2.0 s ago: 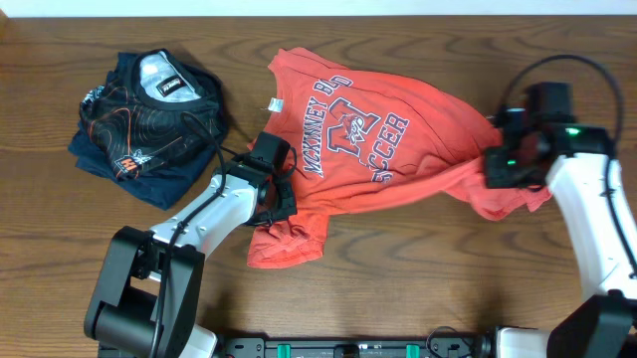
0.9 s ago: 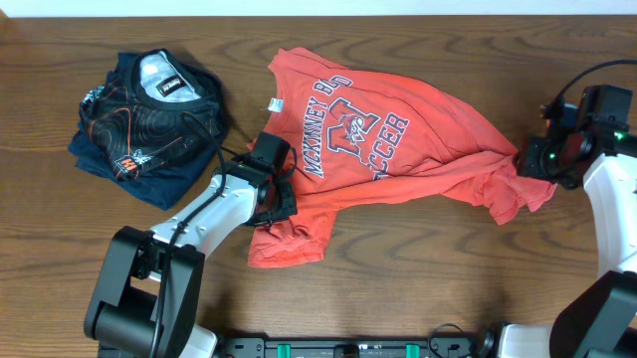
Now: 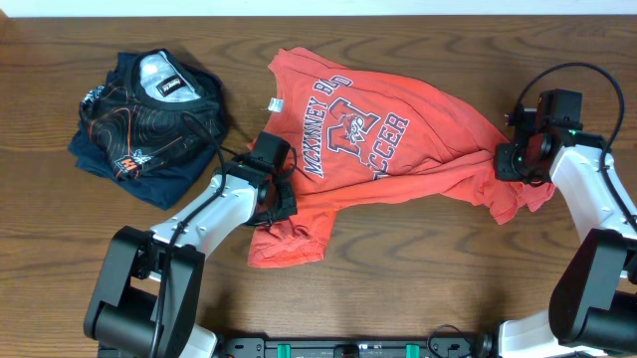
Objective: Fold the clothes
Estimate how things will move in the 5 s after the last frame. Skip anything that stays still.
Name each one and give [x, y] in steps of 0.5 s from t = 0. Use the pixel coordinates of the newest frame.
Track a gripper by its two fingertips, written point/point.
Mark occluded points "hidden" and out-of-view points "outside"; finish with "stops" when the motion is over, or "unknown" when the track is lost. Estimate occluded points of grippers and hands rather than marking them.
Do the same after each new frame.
red soccer T-shirt: [374, 151] [374, 151] [374, 151] [374, 151] [373, 151] [375, 154] [387, 160] [399, 166] [395, 172] [395, 177] [395, 179]
robot's left gripper: [278, 210]/[283, 209] [278, 210]/[283, 209] [278, 210]/[283, 209] [278, 210]/[283, 209] [277, 208]/[278, 208] [257, 202]/[276, 198] [257, 216]/[276, 212] [280, 226]/[299, 223] [281, 261]/[282, 261] [271, 284]/[276, 283] [267, 244]/[293, 240]
robot's right gripper: [499, 166]/[508, 166] [495, 174]/[505, 175] [497, 173]/[504, 173] [500, 168]/[508, 168] [506, 195]/[506, 195] [562, 180]/[562, 180] [616, 196]/[616, 196] [608, 193]/[608, 193] stops

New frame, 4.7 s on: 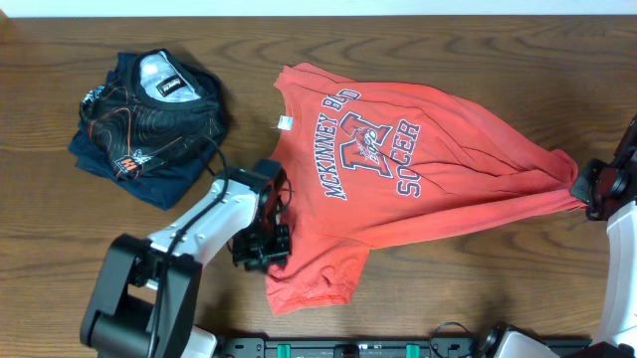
red soccer T-shirt: [395, 179] [395, 179] [395, 179] [396, 179] [396, 179] [395, 177] [398, 174] [404, 171] [408, 166] [403, 150] [404, 100]
robot's left gripper: [271, 271]/[284, 269] [266, 238]/[293, 234] [270, 238]/[292, 234] [287, 243]/[308, 238] [303, 237]/[304, 237] [290, 208]/[291, 208] [286, 203]/[287, 203] [237, 147]/[238, 147] [202, 100]/[203, 100] [228, 63]/[229, 62] outside
robot's right gripper: [606, 192]/[606, 192] [606, 192]/[606, 192] [606, 192]/[606, 192] [604, 191]/[604, 191] [603, 191]/[603, 191] [600, 191]/[600, 191] [592, 191]/[592, 191] [605, 184]/[605, 184] outside outside [616, 35]/[616, 35]

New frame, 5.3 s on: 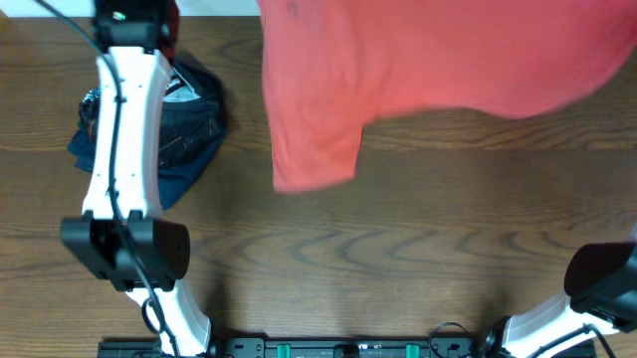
red soccer T-shirt: [418, 50] [423, 63] [412, 108] [414, 129] [419, 143] [423, 150] [422, 131] [331, 28] [390, 77] [405, 134] [403, 140]
robot's left gripper: outside [267, 55]/[267, 55] [269, 166]/[270, 166] [267, 176]/[268, 176] [240, 116]/[241, 117] [189, 85]/[191, 85] [255, 16]/[256, 16] outside [273, 116]/[274, 116] [262, 205]/[263, 204] [257, 230]/[258, 230]
robot's right gripper: outside [634, 71]/[634, 71] [601, 148]/[601, 148] [592, 151]/[592, 151] outside outside outside outside [627, 96]/[627, 96] [583, 176]/[583, 176] [562, 216]/[562, 216]

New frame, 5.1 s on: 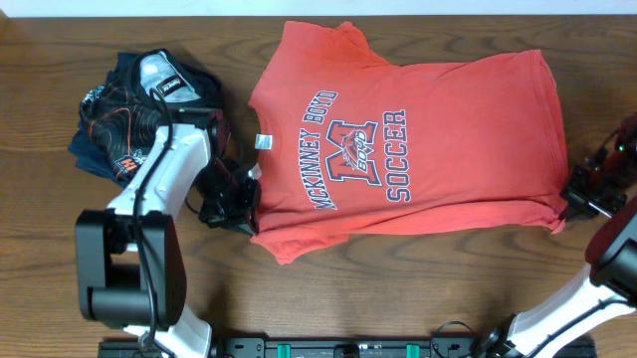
robot's left gripper: [256, 233]/[257, 233] [251, 235]/[252, 235] [250, 236]/[251, 236] [254, 189]/[255, 189] [258, 169]/[259, 168] [256, 157]/[257, 157] [256, 158]/[257, 157] [257, 147]/[258, 147] [255, 144]/[277, 139] [302, 164]/[321, 166] [324, 186]/[345, 195]
robot's right gripper: [564, 220]/[564, 220] [601, 220]/[601, 220] [601, 220]/[601, 220] [599, 194]/[599, 194] [596, 174]/[596, 174] [590, 161]/[590, 161] [570, 144]/[572, 145] [562, 150]/[564, 151] [542, 175]/[543, 175] [537, 181]/[537, 181] [537, 180]/[537, 181]

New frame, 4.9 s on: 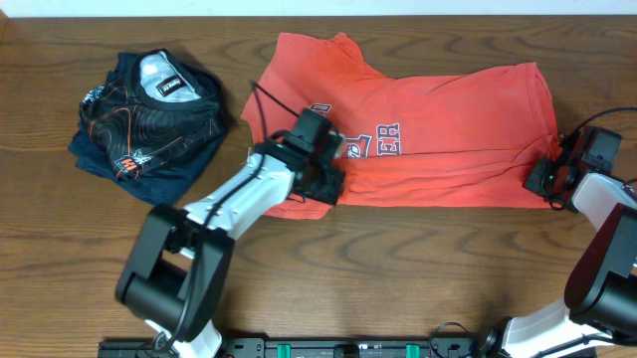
robot's left gripper: [322, 183]/[343, 191] [327, 191]/[332, 193] [331, 157]/[334, 158] [327, 126]/[330, 127] [320, 121]/[336, 128] [288, 165]/[304, 170] [261, 160]/[280, 162] [270, 169]/[283, 169] [277, 142]/[277, 142] [258, 165]/[277, 163] [250, 184]/[273, 182]
robot's right gripper: [537, 181]/[537, 181] [536, 180]/[537, 181] [536, 180]/[537, 181] [536, 180]/[537, 181] [536, 180]/[537, 181] [536, 180]/[537, 181] [535, 180]/[537, 181] [535, 180]/[537, 181] [535, 180]/[537, 181] [530, 177]/[538, 181] [547, 185]/[565, 195]

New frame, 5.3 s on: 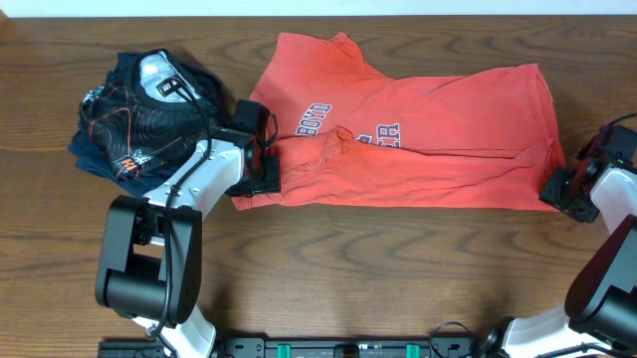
red soccer T-shirt: [397, 135] [398, 135] [397, 146] [394, 172] [393, 179] stops
robot's left gripper: [250, 183]/[274, 181] [252, 185]/[268, 184] [256, 196]/[257, 196] [246, 233]/[248, 233] [244, 235]/[245, 235] [237, 225]/[251, 224] [241, 188]/[265, 187] [248, 90]/[279, 93] [245, 60]/[274, 62] [261, 72]/[276, 73] [271, 87]/[272, 87]
robot's right gripper: [549, 196]/[567, 206] [562, 206]/[571, 211] [567, 225]/[567, 225] [585, 249]/[585, 249] [584, 250]/[584, 250] [595, 227]/[600, 232] [578, 183]/[592, 197] [514, 168]/[536, 181] [507, 173]/[528, 185] [508, 175]/[527, 185] [516, 168]/[525, 173]

